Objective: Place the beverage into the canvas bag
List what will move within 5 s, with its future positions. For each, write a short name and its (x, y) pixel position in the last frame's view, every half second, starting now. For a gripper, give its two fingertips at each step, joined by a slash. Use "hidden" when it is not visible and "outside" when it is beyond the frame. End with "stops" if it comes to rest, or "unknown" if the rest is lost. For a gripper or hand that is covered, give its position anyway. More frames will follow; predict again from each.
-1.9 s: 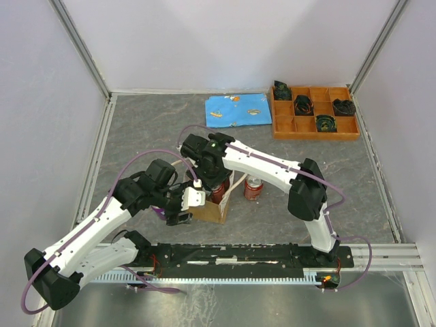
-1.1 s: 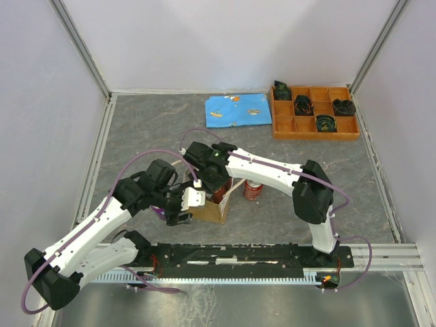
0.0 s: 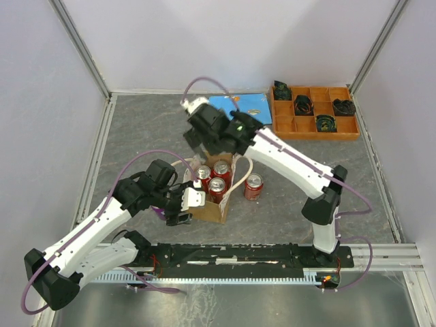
red soda can: (253, 187) (253, 187) (253, 187) (253, 187) (256, 179) (263, 135) (227, 149) (207, 175) (201, 186) (200, 191) (199, 194)
robot's left gripper: (192, 203)/(191, 223) (192, 203)/(190, 223) (192, 203)/(190, 223) (192, 204)/(190, 223) (192, 204)/(190, 223) (188, 201)/(188, 221) (185, 189)/(190, 209) (160, 152)/(177, 169) (127, 155)/(153, 161) (129, 156)/(154, 161) (134, 154)/(159, 160)
robot's right gripper: (204, 152)/(225, 138) (254, 150)/(277, 143) (244, 174)/(266, 170) (242, 188)/(263, 183) (248, 183)/(263, 179) (256, 115)/(274, 111) (216, 150)/(231, 142) (201, 175)/(215, 165) (194, 188)/(207, 177) (193, 194)/(205, 182) (194, 198)/(205, 186)

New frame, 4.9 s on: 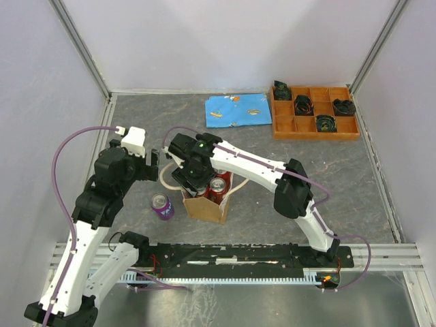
robot's left gripper: (133, 154)/(158, 159) (137, 154)/(161, 161) (142, 155)/(165, 163) (141, 160)/(165, 167) (136, 165)/(159, 166) (146, 130)/(164, 139) (146, 154)/(163, 165) (145, 173)/(157, 190) (157, 192)/(158, 216) (161, 191)/(161, 213) (164, 198)/(165, 214)
robot's right gripper: (194, 197)/(205, 185) (193, 199)/(206, 185) (188, 190)/(205, 174) (206, 164)/(227, 151) (234, 151)/(257, 142) (235, 154)/(259, 146) (235, 154)/(259, 146) (237, 160)/(261, 151) (237, 161)/(260, 152) (239, 162)/(262, 154) (241, 162)/(265, 154)

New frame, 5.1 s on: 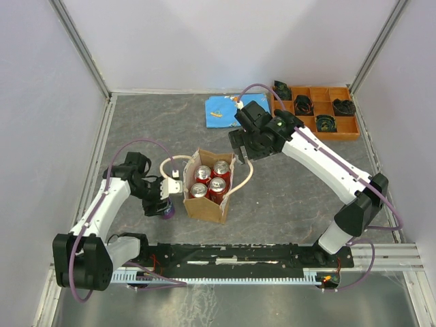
purple soda can: (164, 207) (146, 188) (153, 132) (209, 144) (217, 185) (214, 195) (213, 200) hidden hidden hidden hidden
robot's left gripper: (164, 197)/(165, 214) (142, 179)/(152, 191) (141, 109)/(155, 116) (201, 134)/(209, 148) (213, 173)/(216, 191) (211, 183)/(212, 201) (212, 189)/(211, 207) (214, 192)/(213, 209) (214, 196)/(213, 213) (215, 195)/(212, 215) (216, 188)/(214, 210)
robot's right gripper: (241, 161)/(265, 154) (241, 161)/(265, 153) (241, 160)/(265, 153) (249, 160)/(274, 154) (257, 155)/(283, 150) (257, 156)/(283, 152) (258, 159)/(284, 154) stops

